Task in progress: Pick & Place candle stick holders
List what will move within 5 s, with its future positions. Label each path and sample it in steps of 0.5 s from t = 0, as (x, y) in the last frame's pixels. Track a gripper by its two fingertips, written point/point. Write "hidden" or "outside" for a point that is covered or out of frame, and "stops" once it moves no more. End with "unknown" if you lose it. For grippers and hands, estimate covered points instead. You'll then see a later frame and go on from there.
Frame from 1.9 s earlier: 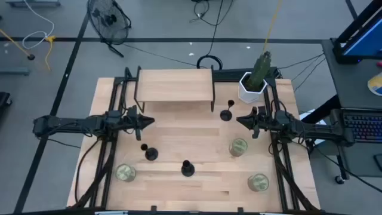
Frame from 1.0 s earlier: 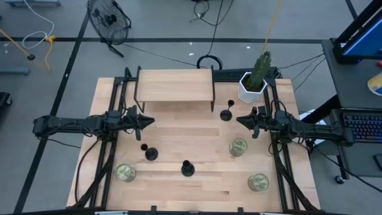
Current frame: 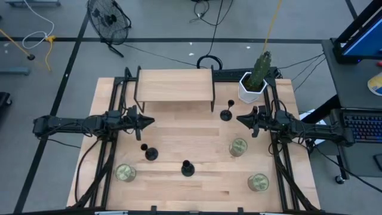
robot's right gripper: (236, 119)/(236, 119) (236, 117)/(236, 117) (237, 116)/(237, 115) (239, 110)/(239, 110) (239, 110)/(239, 109) (237, 113)/(239, 107) (232, 110)/(236, 102) (230, 108)/(237, 100) (227, 106)/(234, 98) (224, 104)/(231, 97) (224, 102)/(229, 97)

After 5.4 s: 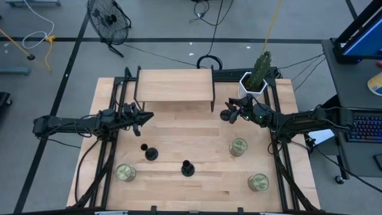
black candlestick holder: (227, 112) (224, 101) (222, 91) (216, 78) (204, 68) (204, 65) (205, 67) stops
robot's right gripper: (225, 102)/(228, 98) (224, 97)/(226, 95) (220, 85)/(222, 82) (214, 68)/(217, 65) (198, 54)/(201, 51) (200, 51)/(203, 49) (200, 54)/(203, 52) (199, 56)/(204, 53) (196, 59)/(203, 53) (196, 54)/(206, 47) (200, 61)/(210, 52)

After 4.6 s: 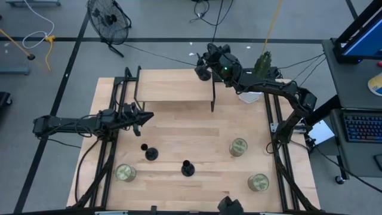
robot's right gripper: (198, 52)/(208, 45) (201, 70)/(209, 60) (205, 117)/(206, 105) (197, 144)/(195, 132) (196, 162)/(192, 150) (194, 167)/(191, 155) (189, 168)/(186, 157) (188, 168)/(186, 157) (186, 168)/(184, 157) stops

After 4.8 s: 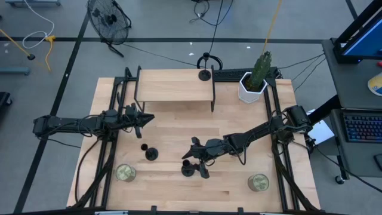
black candlestick holder: (187, 168) (184, 162) (181, 156) (186, 132) (201, 84) (204, 78) (207, 71) (205, 74) (206, 79) stops
robot's right gripper: (184, 168)/(182, 159) (183, 166)/(182, 160) (179, 156)/(178, 151) (183, 128)/(184, 123) (207, 78)/(210, 74) (212, 67)/(216, 63) (210, 62)/(213, 59) (204, 65)/(207, 62) (203, 69)/(207, 66) stops

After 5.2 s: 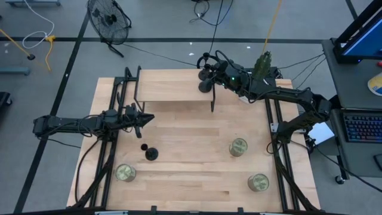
robot's left gripper: (154, 116)/(154, 117) (154, 116)/(154, 117) (154, 116)/(154, 117) (154, 116)/(154, 117) (154, 116)/(154, 117) (154, 116)/(154, 117) (154, 116)/(154, 117) (154, 114)/(154, 115) (152, 109)/(152, 111) (151, 111)/(151, 113) (149, 128)/(149, 130)
robot's right gripper: (204, 68)/(207, 66) (204, 69)/(207, 66) (203, 69)/(208, 65) (202, 66)/(208, 61) (201, 61)/(208, 56) (203, 56)/(210, 51) (217, 71)/(223, 65) (232, 84)/(237, 77) (240, 93)/(245, 88) (254, 92)/(257, 87) (258, 91)/(261, 86)

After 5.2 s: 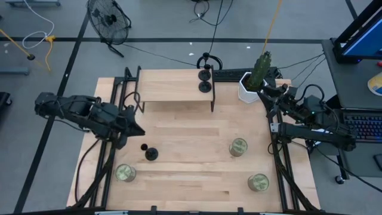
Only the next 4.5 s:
robot's left gripper: (145, 133)/(145, 134) (135, 145)/(135, 146) (128, 148)/(128, 150) (130, 145)/(130, 147) (131, 143)/(132, 145) (128, 141)/(129, 142) (129, 135)/(132, 141) (127, 135)/(130, 147) (129, 136)/(133, 146) (135, 138)/(137, 150)

